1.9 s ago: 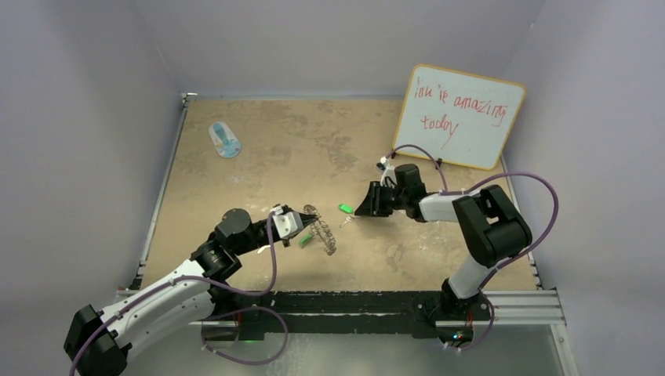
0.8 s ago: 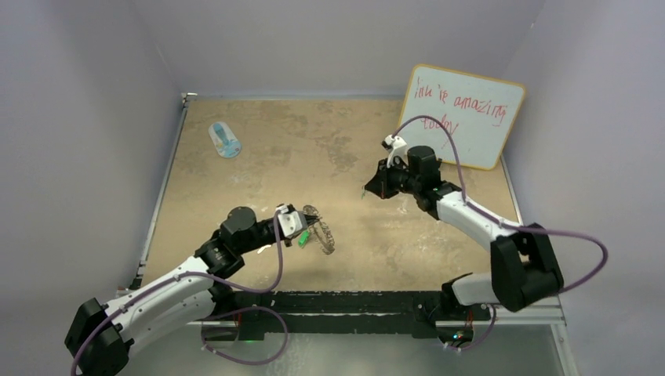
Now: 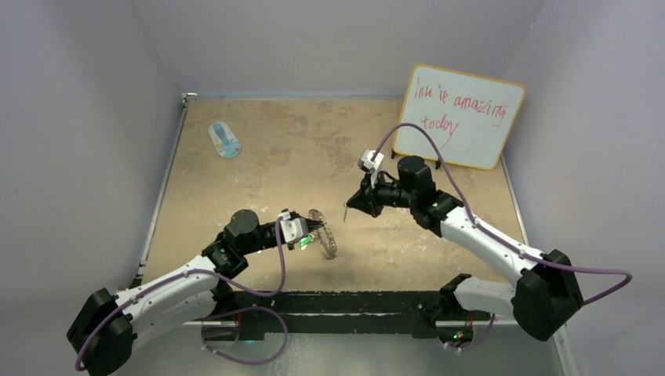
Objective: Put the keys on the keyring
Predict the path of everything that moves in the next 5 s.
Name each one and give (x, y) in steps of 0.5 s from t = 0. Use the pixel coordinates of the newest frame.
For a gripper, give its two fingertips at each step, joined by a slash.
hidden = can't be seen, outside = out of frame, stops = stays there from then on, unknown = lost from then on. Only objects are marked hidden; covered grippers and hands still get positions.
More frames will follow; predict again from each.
key with green tag: (346, 210) (334, 221) (329, 224) (328, 224) stops
robot's right gripper: (347, 202)/(347, 202) (334, 217)/(334, 217) (328, 222)/(328, 222) (328, 220)/(328, 220) (328, 219)/(328, 219) (329, 226)/(334, 205) (332, 229)/(339, 201) (331, 230)/(333, 211) (330, 227)/(330, 211) (327, 227)/(326, 215) (323, 224)/(322, 217)

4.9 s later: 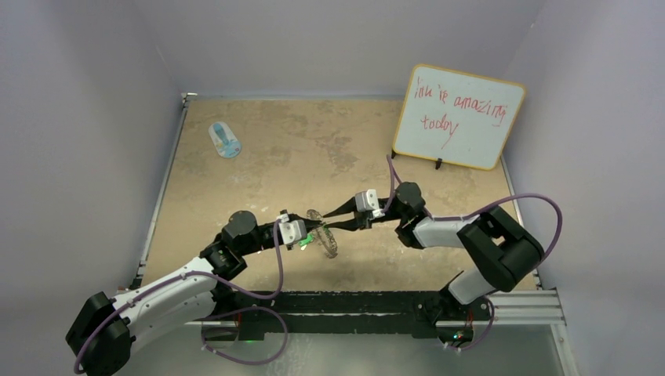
robot's right gripper: (323, 224)/(322, 216) (322, 223)/(322, 223) (320, 208)/(320, 208) (333, 216)/(333, 216) (334, 220)/(334, 220) (333, 221)/(333, 221) (333, 221)/(333, 221) (332, 221)/(332, 221) (331, 221)/(331, 221) (330, 221)/(330, 221) (328, 228)/(329, 207)

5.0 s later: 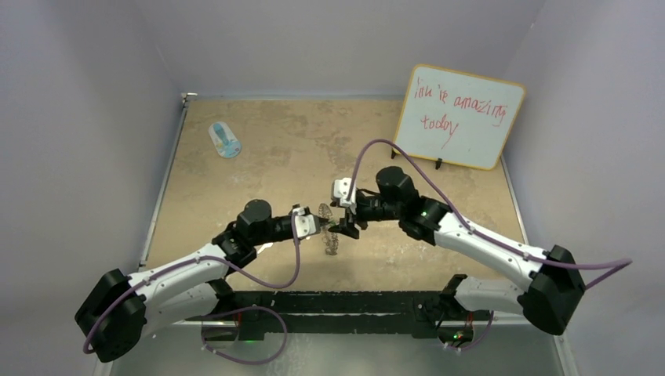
key with green tag: (328, 227) (323, 230) (325, 228) (325, 227) (324, 230) (323, 232) (323, 232) (339, 228) (350, 237) stops
robot's left gripper: (329, 220)/(330, 222) (326, 221)/(326, 222) (326, 221)/(326, 222) (325, 221)/(326, 223) (325, 221)/(326, 223) (325, 221)/(326, 222) (325, 220)/(325, 222) (326, 214)/(329, 223) (338, 219)/(339, 229) (345, 224)/(346, 229) (347, 226)/(347, 228)
robot's right gripper: (328, 228)/(330, 205) (331, 226)/(332, 213) (330, 227)/(331, 222) (330, 224)/(330, 224) (333, 230)/(335, 212) (328, 228)/(329, 218) (325, 222)/(325, 222) (338, 215)/(338, 215) (351, 228)/(351, 227) stops

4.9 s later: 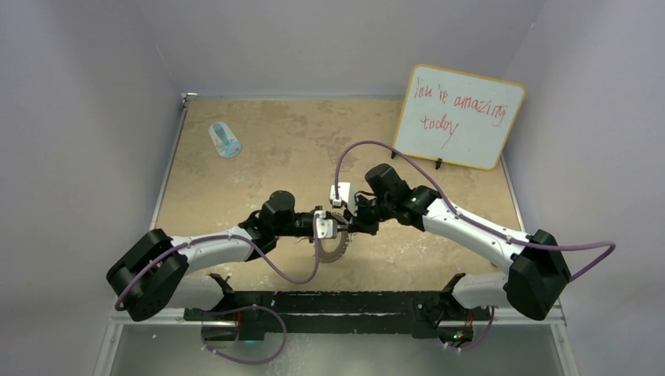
key with green tag: (348, 236) (348, 236) (348, 235) (336, 235) (330, 236) (331, 235) (342, 221) (348, 233) (351, 241) stops
second key with green tag: (303, 238) (302, 238) (301, 239) (317, 237) (321, 237) (321, 236) hidden hidden hidden hidden hidden
robot's left gripper: (347, 225)/(347, 229) (347, 224)/(347, 227) (345, 224)/(345, 226) (331, 228)/(332, 229) (330, 222)/(330, 223) (329, 224)/(330, 225) (330, 214)/(333, 224) (341, 223)/(342, 232) (346, 226)/(347, 232) (349, 231)/(349, 234) (348, 233)/(348, 237)
robot's right gripper: (347, 230)/(347, 230) (348, 229)/(348, 228) (345, 228)/(346, 219) (341, 226)/(345, 207) (332, 230)/(332, 220) (330, 225)/(330, 225) (343, 210)/(343, 210) (356, 227)/(356, 227) (348, 232)/(348, 232) stops

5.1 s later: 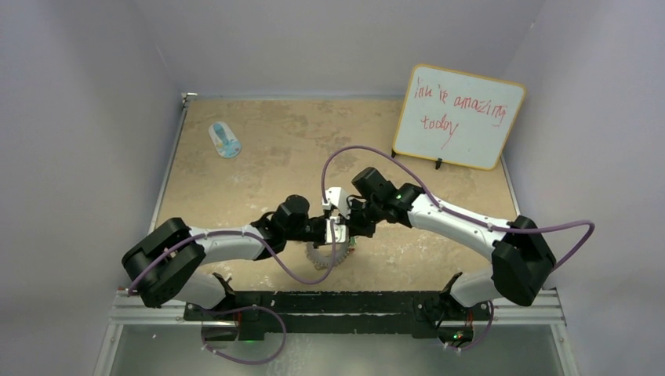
key with green tag: (351, 243) (350, 243) (338, 240) (334, 237) (335, 236) (337, 236) (339, 237) (339, 236) (335, 237) stops
robot's left gripper: (348, 232)/(348, 237) (349, 233)/(349, 234) (335, 233)/(335, 234) (332, 227)/(333, 229) (332, 227)/(332, 228) (326, 223)/(328, 228) (325, 238)/(326, 239) (325, 222)/(327, 227) (334, 219)/(335, 226) (328, 219)/(329, 226) (328, 223)/(329, 230)
robot's right gripper: (349, 234)/(349, 233) (347, 233)/(347, 233) (344, 226)/(347, 209) (335, 231)/(335, 225) (333, 228)/(333, 228) (339, 228)/(339, 227) (340, 228)/(340, 228) (339, 226)/(339, 226) stops

